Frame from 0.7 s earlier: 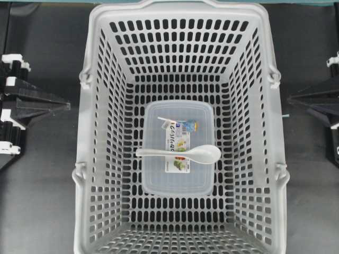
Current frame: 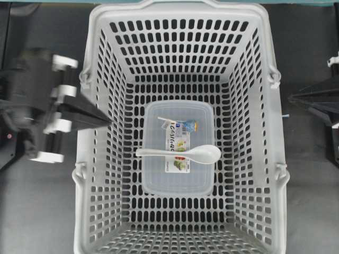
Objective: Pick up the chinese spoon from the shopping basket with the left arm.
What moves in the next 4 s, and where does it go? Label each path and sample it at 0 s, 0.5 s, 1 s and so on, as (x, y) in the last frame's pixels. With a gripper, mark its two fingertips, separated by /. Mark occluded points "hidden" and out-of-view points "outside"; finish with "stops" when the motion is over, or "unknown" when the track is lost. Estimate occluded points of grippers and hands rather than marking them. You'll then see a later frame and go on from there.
white chinese spoon: (184, 154) (184, 154) (184, 154) (184, 154) (183, 155) (185, 147) (190, 133) stops
robot's left gripper: (117, 121)/(116, 125) (160, 132)/(159, 137) (176, 128)/(171, 166) (179, 136)/(176, 171) (178, 152)/(177, 160) (183, 141)/(182, 150) (183, 128)/(182, 138) stops
robot's right gripper: (304, 98)/(303, 90) (302, 105)/(301, 85) (303, 115)/(300, 71) stops

